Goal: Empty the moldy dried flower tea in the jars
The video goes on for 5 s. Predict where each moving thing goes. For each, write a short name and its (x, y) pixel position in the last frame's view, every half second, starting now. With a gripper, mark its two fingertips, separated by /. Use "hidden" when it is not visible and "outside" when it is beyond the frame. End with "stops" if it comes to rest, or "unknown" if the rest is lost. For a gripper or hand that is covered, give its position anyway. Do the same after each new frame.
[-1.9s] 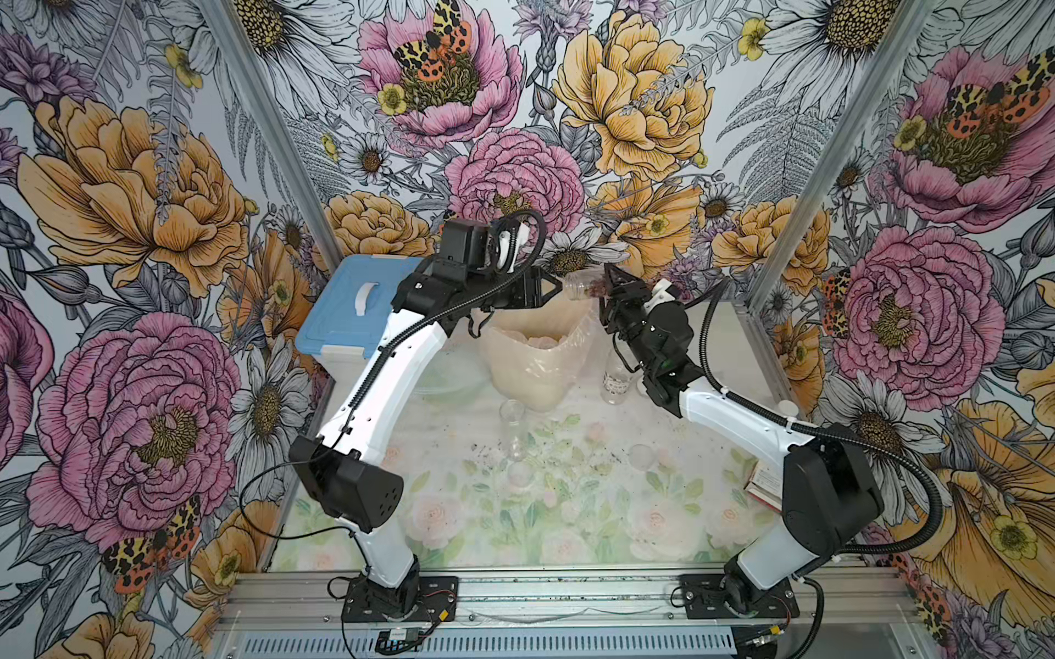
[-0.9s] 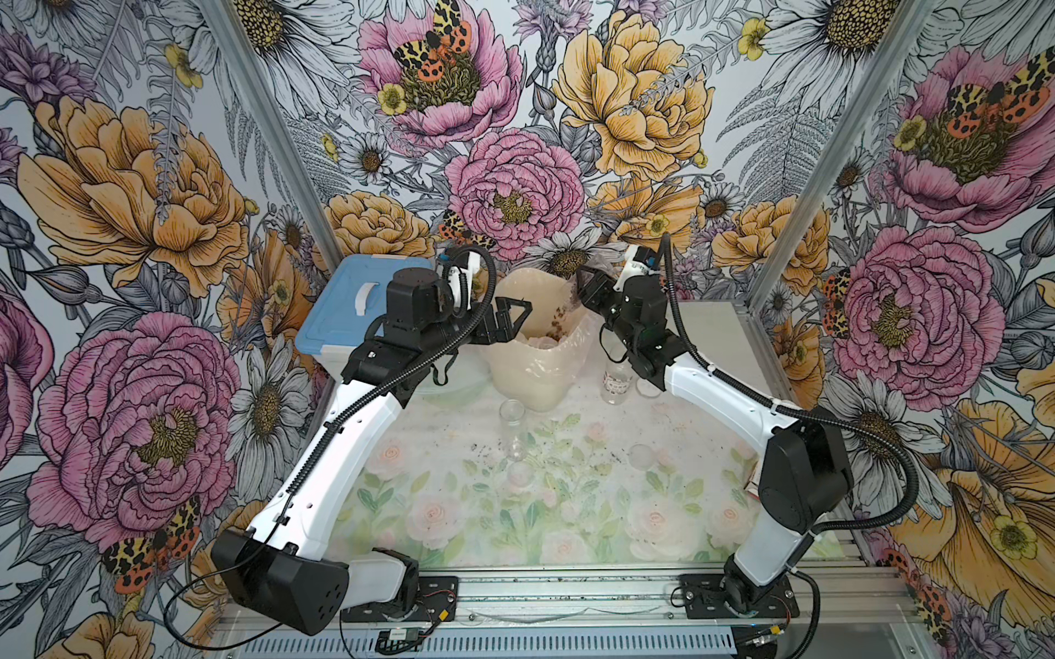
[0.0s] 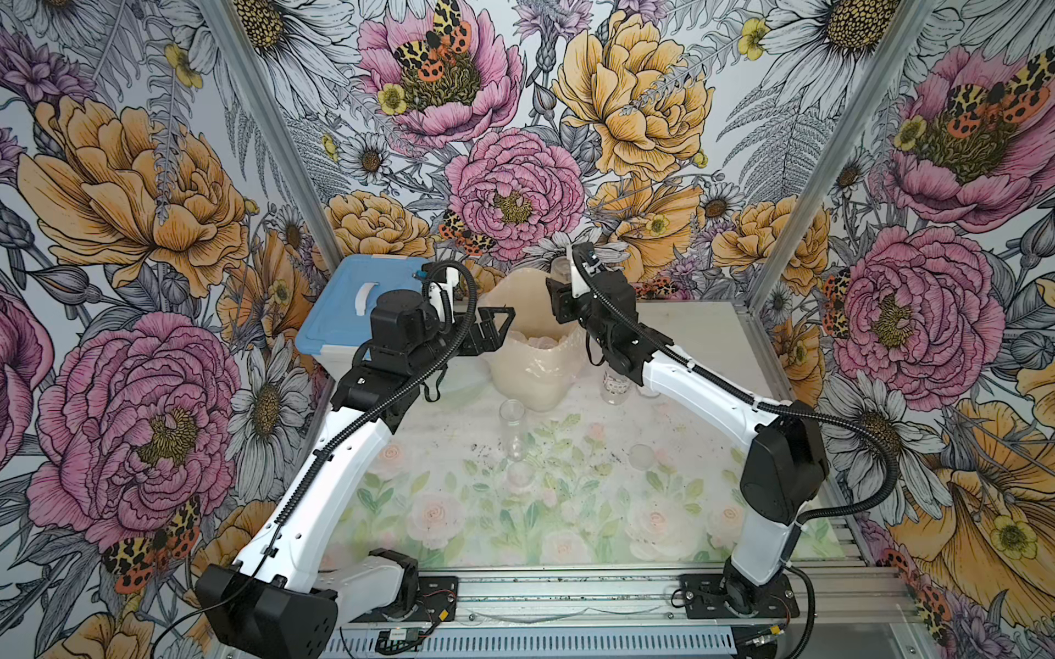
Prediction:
robot's left gripper: (476, 316)/(513, 312) (472, 315)/(509, 310) (471, 317)/(507, 312) (471, 317)/(507, 312) (470, 316)/(506, 311) (470, 317)/(506, 312) (480, 310)/(511, 303) (529, 291)/(553, 273) (542, 293)/(563, 268) (554, 292)/(571, 269) (562, 285)/(574, 267)
robot's right gripper: (550, 279)/(573, 273) (539, 272)/(561, 268) (544, 274)/(566, 270) (531, 282)/(552, 277) (542, 277)/(563, 273) (541, 276)/(562, 273) (583, 243)/(593, 256) (595, 248)/(591, 265) (593, 251)/(587, 269) (588, 254)/(582, 271) (583, 256)/(577, 274)

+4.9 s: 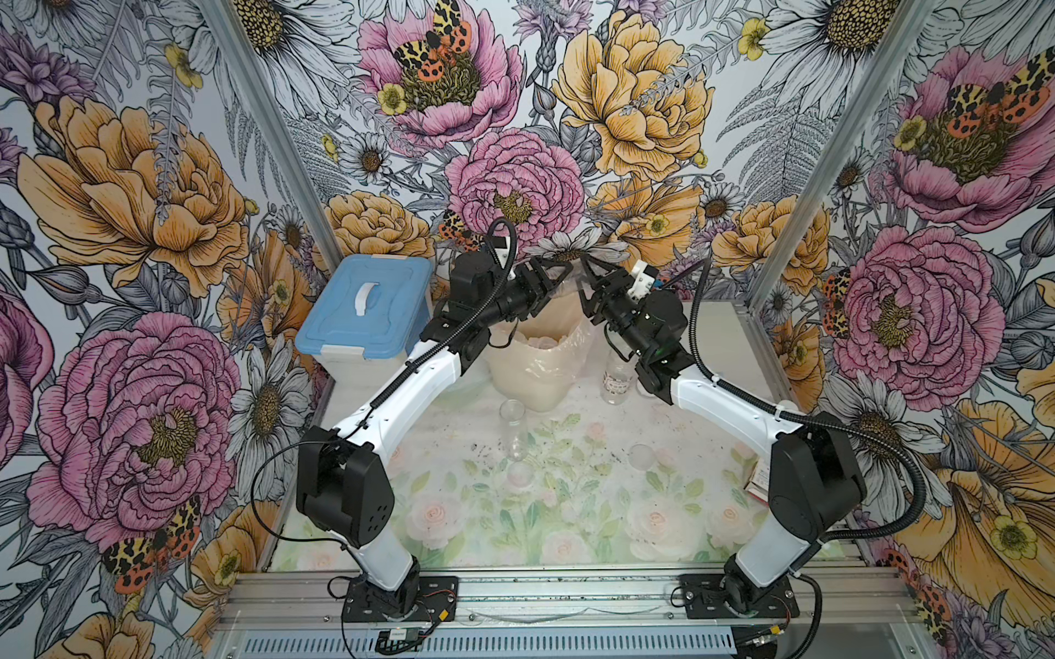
clear glass jar: (574, 272) (575, 276) (575, 281) (581, 288) (599, 326) (603, 377) (600, 417) (603, 427) (607, 434) stops
robot's left gripper: (560, 285)/(573, 266) (565, 285)/(574, 270) (561, 293)/(573, 279) (558, 292)/(572, 280) (582, 321)/(605, 320) (594, 394)/(619, 403) (593, 423)/(616, 433) (590, 425)/(612, 436) (599, 427)/(620, 439) (600, 430)/(621, 442) (600, 429)/(627, 447)
robot's right gripper: (583, 256)/(577, 274) (582, 258)/(576, 276) (586, 258)/(578, 288) (624, 258)/(624, 289) (669, 278)/(698, 301) (684, 330)/(722, 348) (695, 337)/(732, 357) (696, 339)/(732, 359) (698, 341)/(735, 361) stops

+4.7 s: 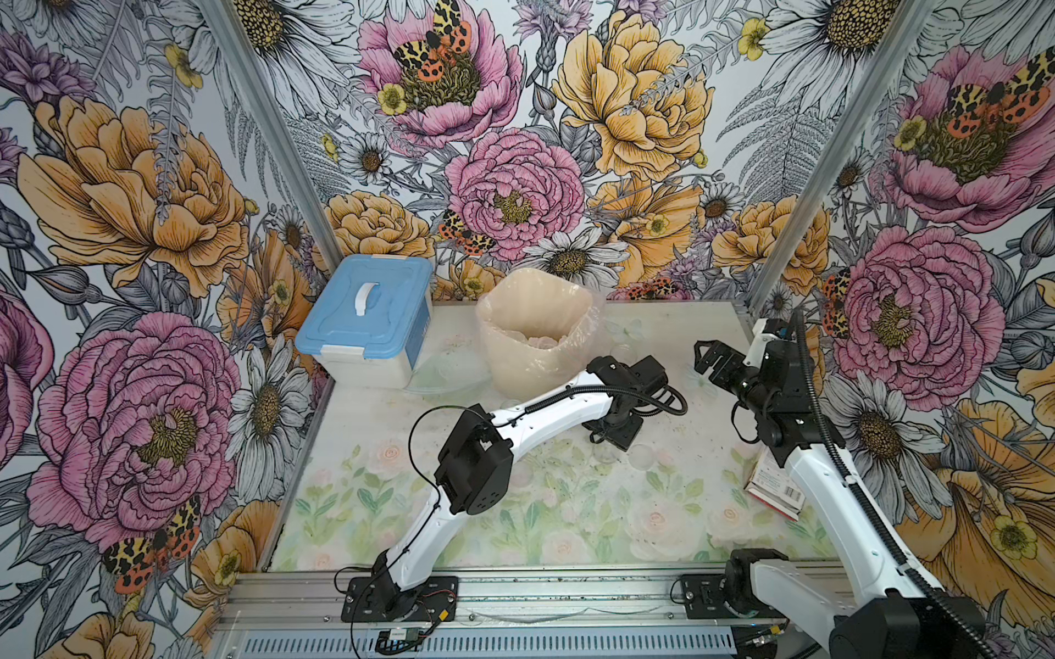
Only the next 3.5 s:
robot's left gripper: (600, 430)/(623, 444) (599, 429)/(628, 448) (608, 391)/(647, 414) (468, 348)/(519, 348) (365, 401)/(407, 376) (374, 403)/(416, 384) (379, 390)/(422, 378) (387, 389)/(429, 380)
robot's right gripper: (698, 344)/(733, 364) (698, 348)/(733, 368) (698, 348)/(735, 366) (706, 357)/(749, 372) (696, 386)/(738, 399) (690, 382)/(732, 390) (686, 386)/(729, 390) (679, 392)/(722, 392)

